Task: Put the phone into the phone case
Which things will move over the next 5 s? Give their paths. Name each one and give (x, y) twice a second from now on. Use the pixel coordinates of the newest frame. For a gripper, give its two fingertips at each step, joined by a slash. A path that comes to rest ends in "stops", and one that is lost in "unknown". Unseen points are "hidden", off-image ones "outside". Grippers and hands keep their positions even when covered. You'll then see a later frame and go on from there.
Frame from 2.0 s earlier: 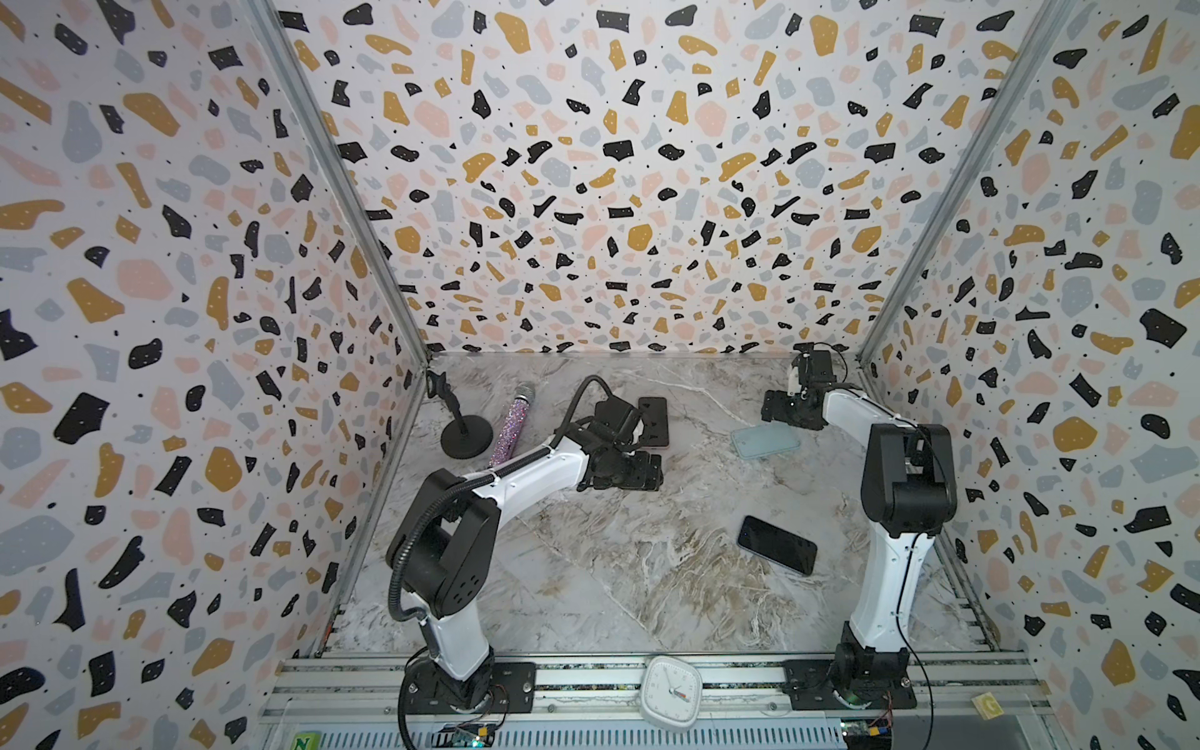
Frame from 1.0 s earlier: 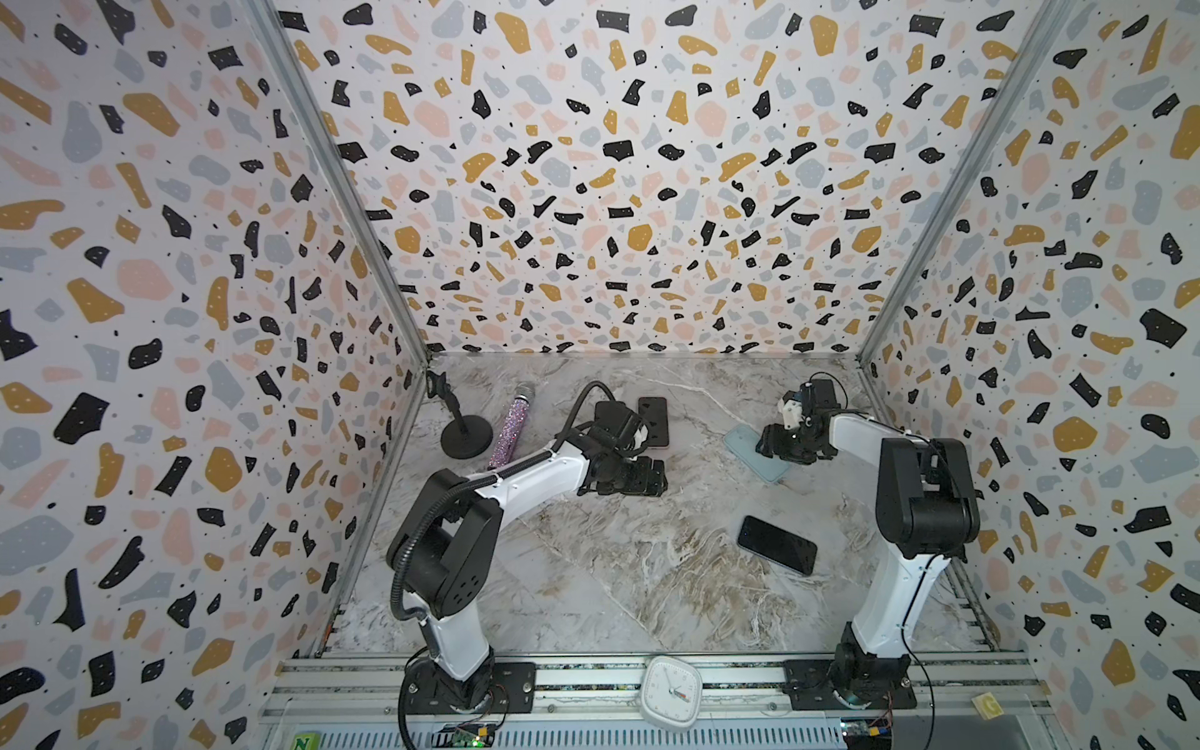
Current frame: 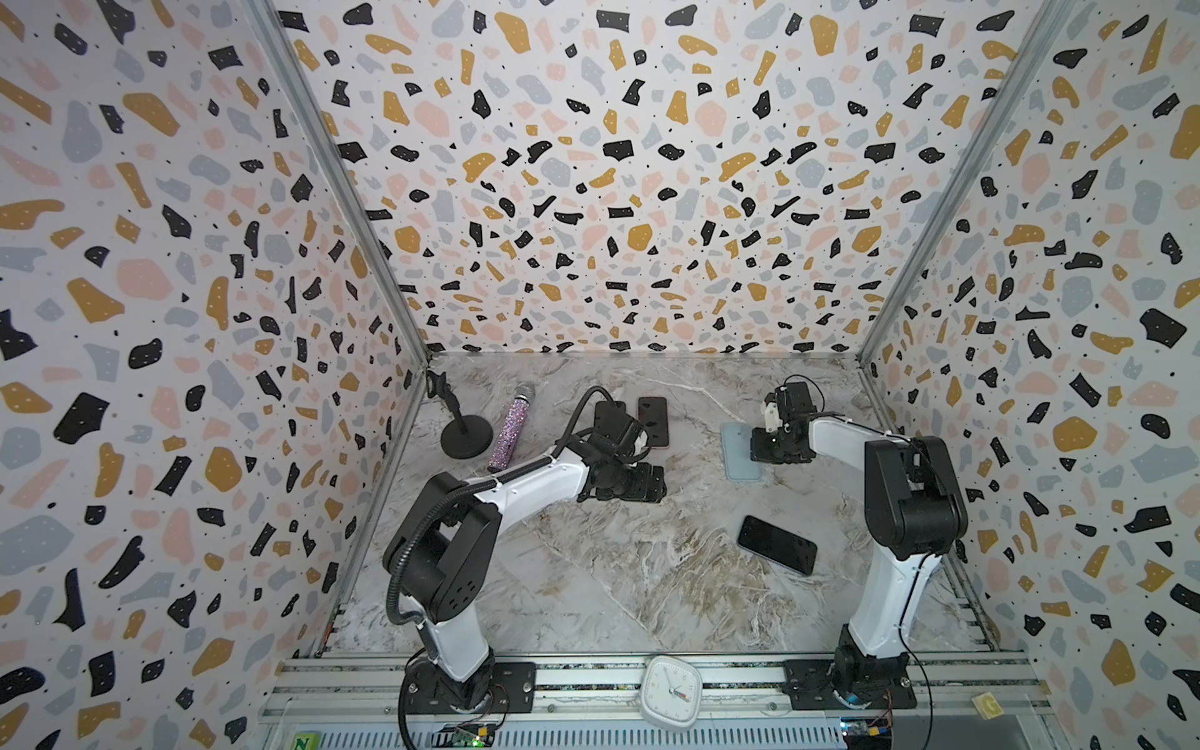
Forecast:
light blue phone case: (741, 452) (723, 495) (706, 538) (696, 566) stops
black smartphone: (776, 544) (776, 544) (776, 544) (776, 544) (776, 544) (776, 544) (777, 543) (778, 542) (761, 545) stops
left gripper: (664, 471)/(662, 499) (657, 479)/(655, 507) (651, 486)/(649, 515) (647, 491)/(645, 519) (647, 491)/(645, 519) (648, 492)/(646, 522) (652, 495)/(650, 524) (656, 497)/(654, 525) stops
right gripper: (754, 433)/(752, 457) (739, 475)/(738, 502) (723, 517)/(724, 547) (712, 544)/(712, 573) (722, 537)/(722, 564) (731, 526)/(731, 553) (750, 518)/(750, 544) (782, 510)/(780, 536) (763, 527)/(764, 555) (745, 533)/(746, 562) (729, 536)/(729, 566)

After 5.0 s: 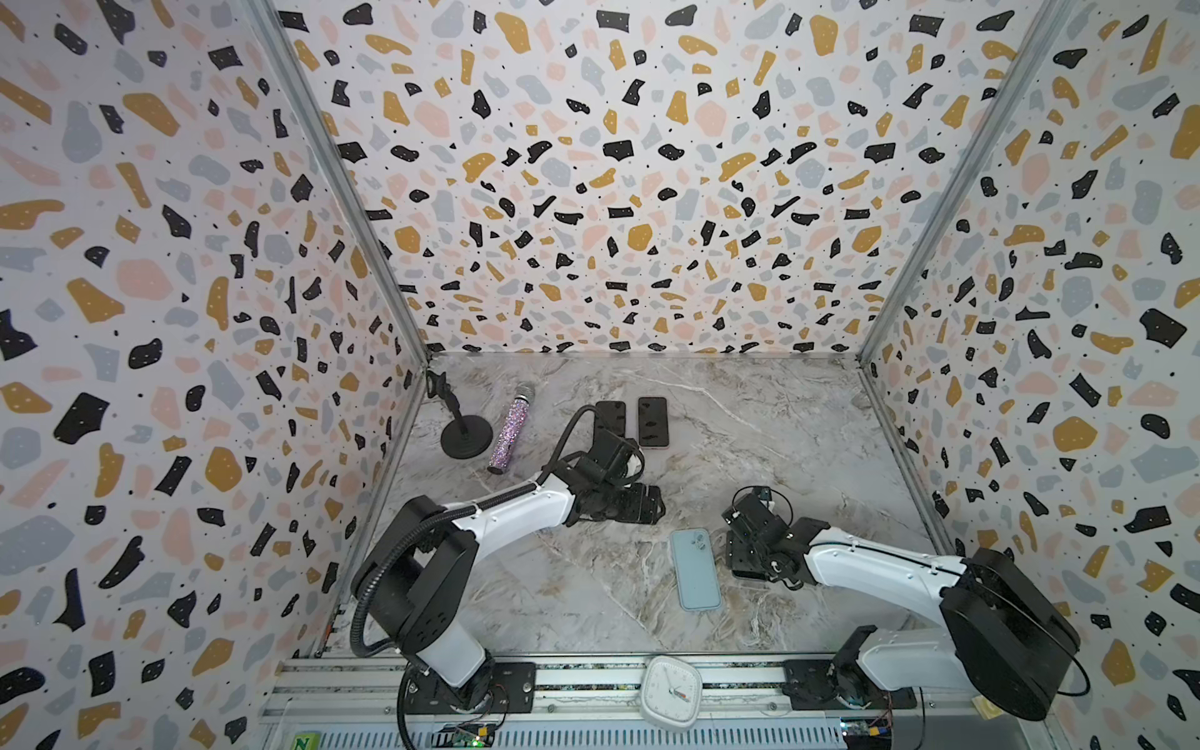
black smartphone: (752, 542) (748, 531) (743, 521) (740, 521) (739, 521) (739, 524) (742, 510) (748, 486) stops
left gripper: (662, 491)/(660, 521) (684, 480)/(686, 502) (720, 484)/(722, 502) (722, 484)/(723, 500) (725, 484)/(725, 497) (726, 485)/(725, 496) (724, 472)/(722, 484) (722, 454)/(718, 465) (726, 452)/(722, 463) (726, 452)/(720, 463) (727, 452)/(716, 472)
right gripper: (729, 536)/(729, 566) (733, 529)/(735, 559) (733, 527)/(735, 555) (731, 527)/(733, 555) (730, 527)/(732, 555) (734, 525)/(736, 553) (758, 514)/(755, 541) (780, 508)/(771, 534) (783, 505)/(776, 520) (789, 501)/(782, 514) (787, 497)/(780, 510)

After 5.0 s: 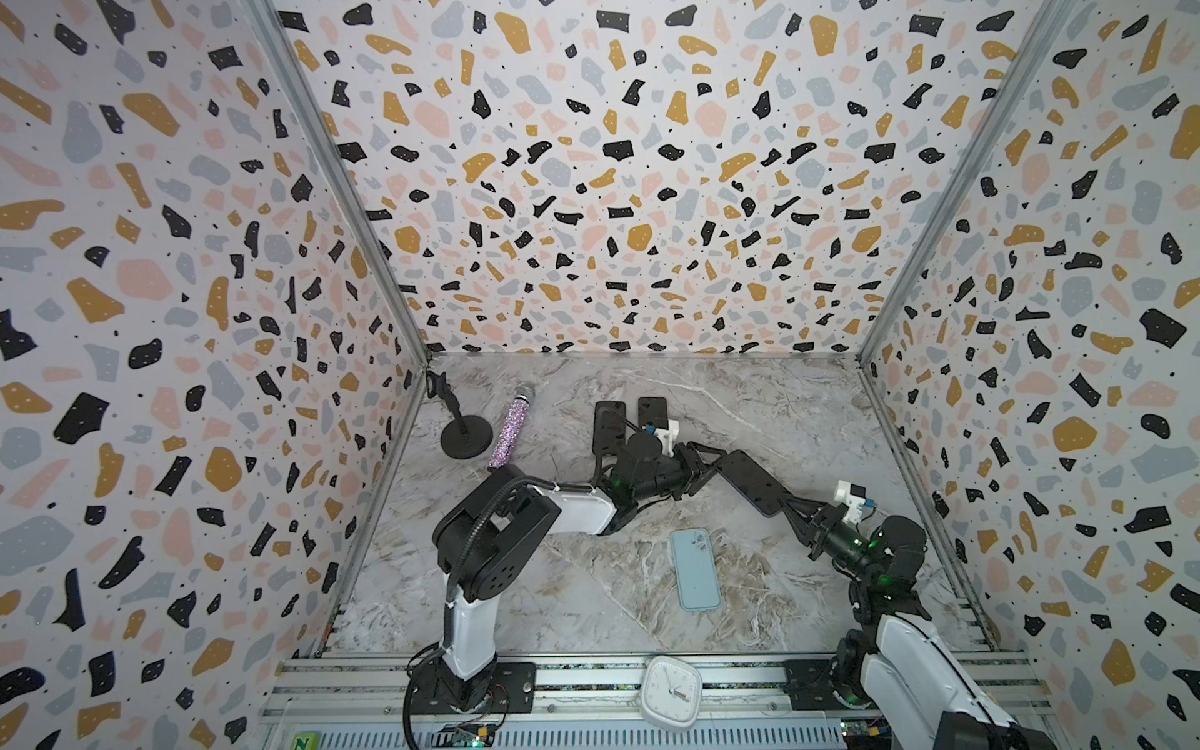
light blue phone case: (696, 568) (696, 568) (696, 568) (696, 568) (696, 568) (697, 569) (699, 566) (683, 543) (664, 540) (655, 540) (654, 538)
black smartphone: (754, 482) (754, 486) (754, 491) (754, 495) (755, 495) (756, 495) (754, 497) (739, 501) (703, 518) (680, 532) (672, 534)
left gripper: (727, 452)/(716, 472) (719, 476)/(706, 496) (711, 501)/(695, 519) (703, 525)/(684, 542) (704, 527)/(684, 544) (705, 529)/(685, 546) (697, 529)/(680, 546) (660, 523)/(651, 543) (641, 523)/(633, 546) (630, 522)/(625, 543) (621, 519)/(618, 536)
right gripper: (787, 497)/(780, 510) (788, 499)/(781, 512) (789, 502)/(782, 514) (789, 504)/(784, 516) (790, 504)/(784, 516) (791, 505)/(784, 516) (790, 506)/(783, 517) (778, 507)/(772, 520) (743, 516)/(740, 530) (720, 522)/(718, 537) (710, 525)/(708, 538)

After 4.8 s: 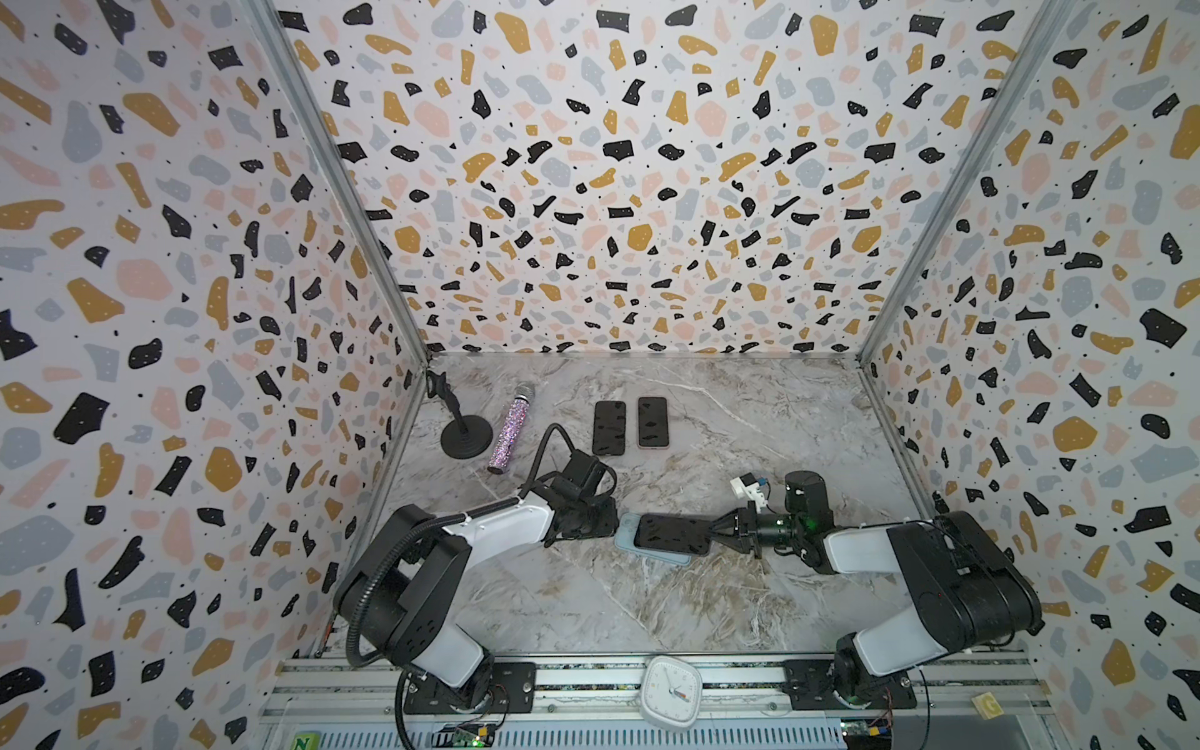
black smartphone: (673, 534) (669, 534) (665, 534) (659, 535) (654, 536) (651, 537) stops
right gripper: (713, 525)/(711, 538) (707, 525)/(705, 538) (703, 524)/(701, 538) (696, 525)/(695, 538) (690, 527)/(690, 538) (686, 528)/(686, 539) (683, 530)/(683, 541) stops

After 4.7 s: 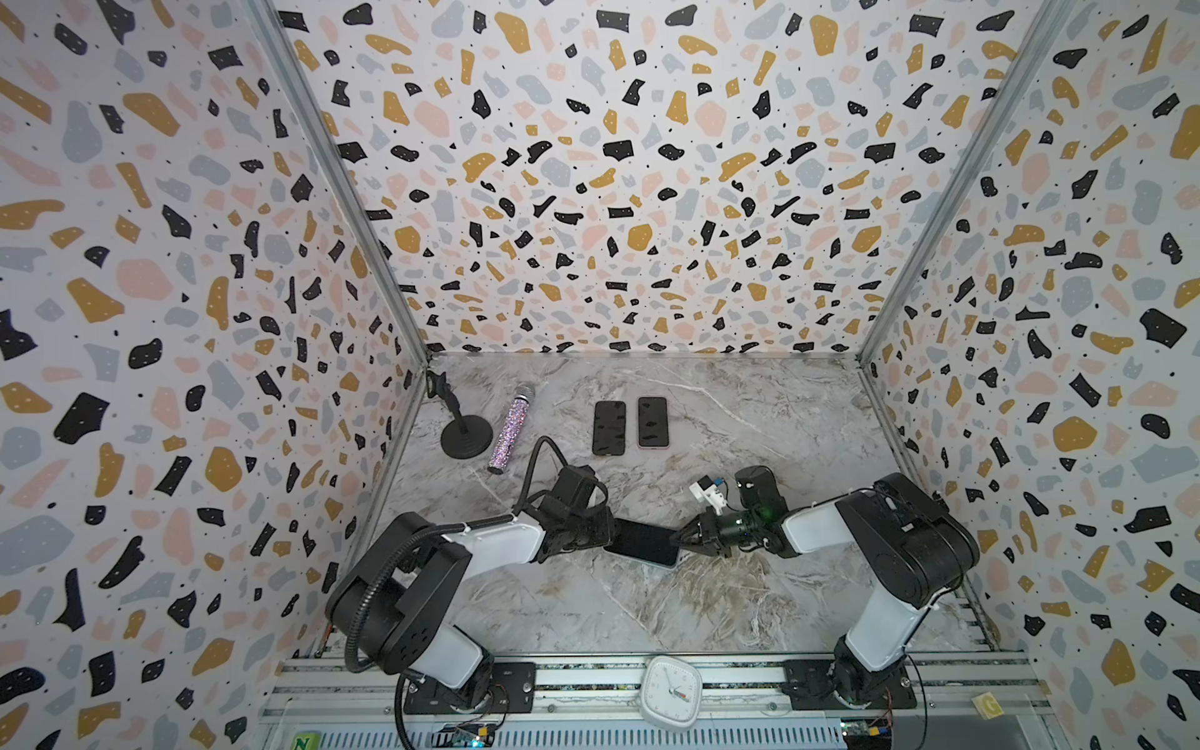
light blue phone case: (643, 544) (647, 545) (650, 545) (652, 546) (652, 546) (654, 544) (663, 544) stops
black smartphone: (643, 544) (647, 545) (650, 545) (652, 546) (652, 546) (654, 544) (663, 544) stops
left gripper: (615, 523)/(609, 544) (617, 524)/(611, 545) (618, 525)/(613, 547) (613, 532)/(609, 556) (625, 552)/(618, 575) (636, 549)/(628, 570) (651, 531)/(644, 552) (663, 517)/(658, 540) (660, 533)/(656, 558) (660, 546)/(656, 572) (668, 547)/(662, 574)
right gripper: (675, 534)/(677, 546) (679, 532)/(683, 545) (684, 529)/(689, 544) (681, 524)/(688, 538) (678, 526)/(685, 539) (677, 528)/(684, 541) (684, 535)/(690, 552) (692, 542)/(696, 563) (692, 544)/(697, 567) stops

